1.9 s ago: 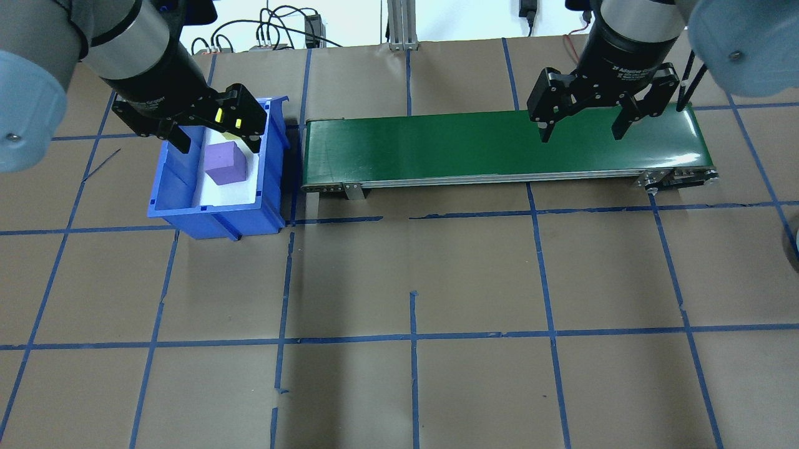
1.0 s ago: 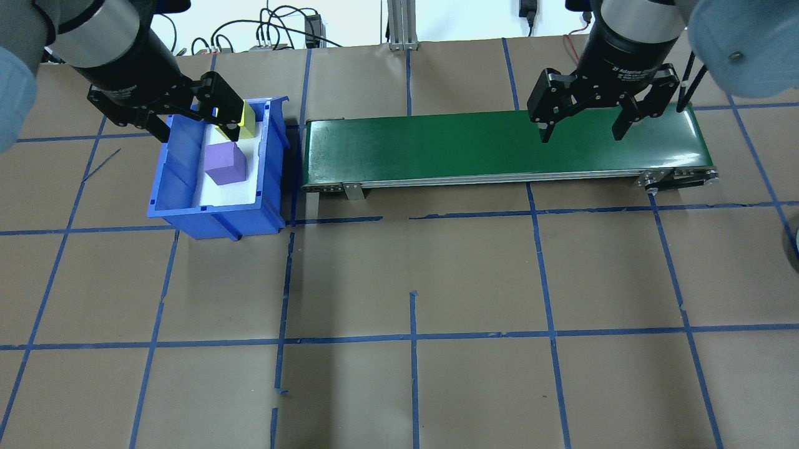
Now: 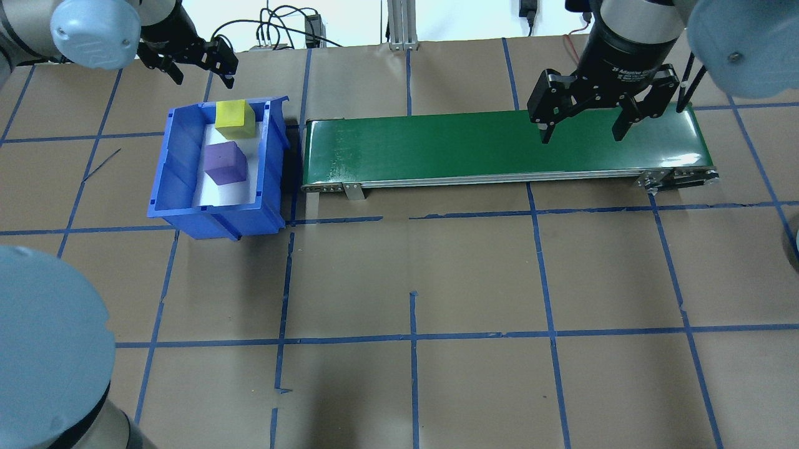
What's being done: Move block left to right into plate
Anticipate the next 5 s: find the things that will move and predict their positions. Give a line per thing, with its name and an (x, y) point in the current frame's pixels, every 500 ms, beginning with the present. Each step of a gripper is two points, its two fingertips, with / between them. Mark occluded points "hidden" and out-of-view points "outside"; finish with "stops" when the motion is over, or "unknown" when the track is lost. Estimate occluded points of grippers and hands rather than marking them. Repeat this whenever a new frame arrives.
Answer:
yellow block: (236, 120) (236, 120) (236, 120) (230, 110) (228, 87) (298, 114) (351, 141) (365, 137) (382, 136) (399, 136) (416, 135)
left gripper: (180, 84)/(231, 86) (198, 103)/(243, 105) (211, 114)/(255, 116) (208, 100)/(249, 105) (201, 76)/(246, 83) (275, 103)/(317, 109) (329, 129)/(368, 136) (312, 109)/(361, 108) (218, 81)/(271, 79) (187, 115)/(234, 116) (190, 144)/(236, 145)
right gripper: (544, 141)/(617, 138) (544, 141)/(617, 138) (544, 141)/(617, 138) (544, 141)/(617, 138) (544, 141)/(617, 138) (546, 142)/(618, 139) (547, 142)/(619, 140) (563, 139)/(634, 137) (652, 127)/(719, 121) (695, 125)/(752, 118) (672, 121)/(722, 120)

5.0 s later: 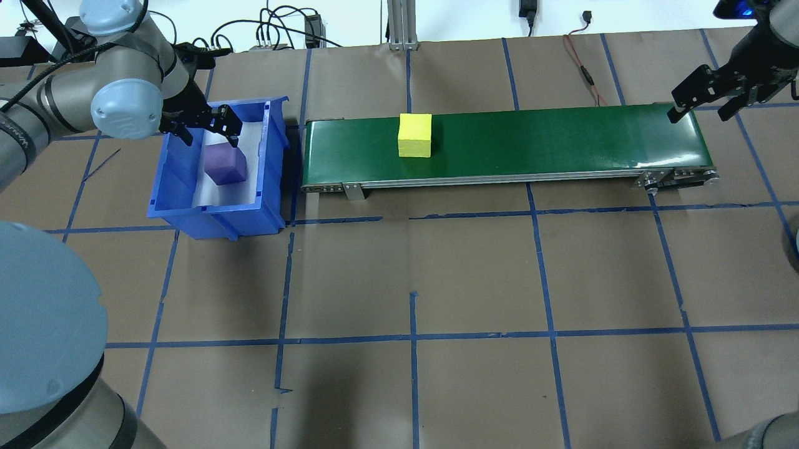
yellow block: (415, 135) (429, 134) (445, 133) (465, 132) (483, 131) (494, 131) (517, 130) (533, 130) (551, 129) (566, 127) (582, 127)
purple block: (225, 162) (225, 162) (224, 160) (216, 131) (273, 111) (318, 126) (339, 139) (357, 140) (375, 139) (389, 138) (405, 137)
left gripper: (190, 143)/(236, 145) (198, 152)/(241, 155) (200, 157)/(244, 159) (192, 124)/(234, 130) (249, 99)/(291, 111) (296, 114)/(335, 126) (310, 125)/(352, 134) (285, 89)/(341, 97) (233, 117)/(298, 123) (210, 142)/(278, 145) (206, 143)/(276, 147)
right gripper: (673, 121)/(723, 120) (660, 122)/(709, 123) (646, 122)/(694, 127) (640, 123)/(685, 129) (638, 123)/(683, 130) (638, 124)/(683, 130) (638, 125)/(682, 131) (636, 124)/(681, 132) (634, 118)/(678, 128) (630, 115)/(673, 128) (624, 112)/(666, 128)

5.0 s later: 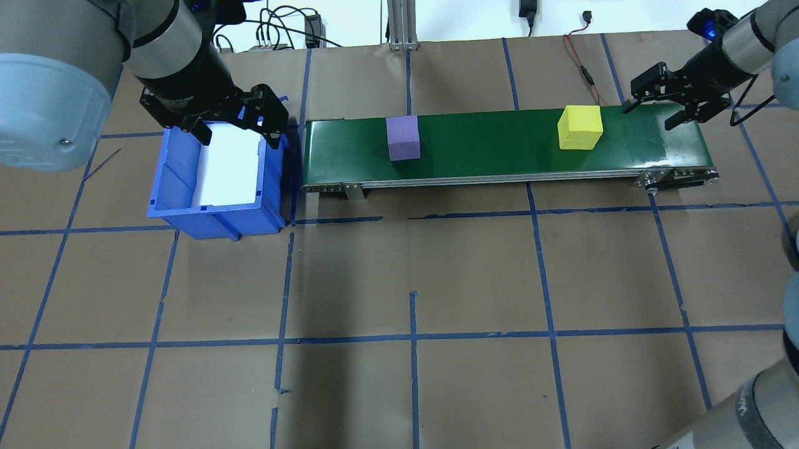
yellow block: (581, 127) (601, 126) (616, 125) (636, 125) (657, 126) (694, 130) hidden hidden hidden hidden hidden
purple block: (403, 137) (424, 136) (439, 136) (459, 135) (476, 135) (494, 133) (510, 132) (526, 132) (540, 131) (561, 130) (577, 130)
right gripper: (624, 112)/(667, 128) (622, 112)/(663, 128) (621, 112)/(662, 128) (621, 117)/(666, 126) (635, 123)/(682, 123) (675, 131)/(720, 120) outside outside outside outside outside

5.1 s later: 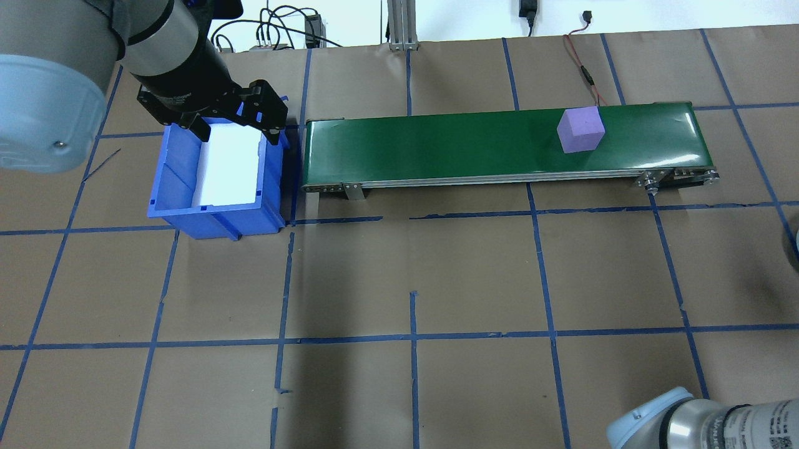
purple block: (581, 130) (597, 129) (613, 128) (630, 127) (644, 127) (665, 127) (703, 125) hidden hidden hidden hidden
right gripper: outside outside (703, 118)/(748, 131) (681, 111)/(724, 125) (649, 104)/(690, 118) (651, 115)/(695, 119) (683, 125)/(728, 115) outside outside outside outside

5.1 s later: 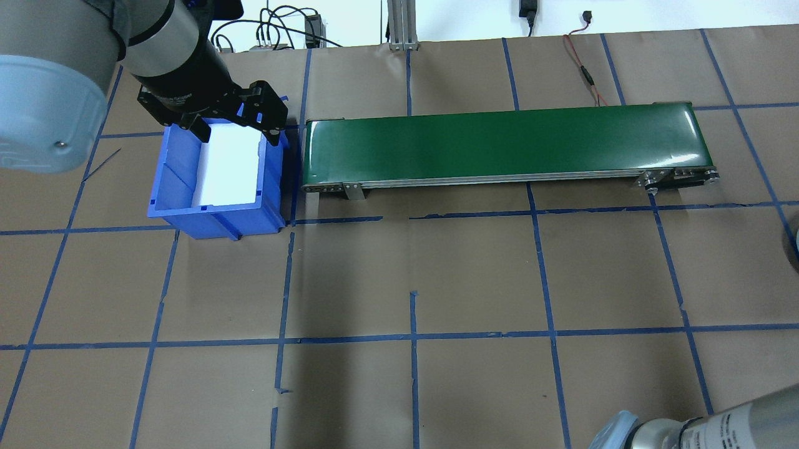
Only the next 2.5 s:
right gripper: outside (687, 144)/(754, 146) (571, 128)/(646, 128) (548, 125)/(624, 124) (547, 117)/(623, 116) (548, 115)/(624, 115)

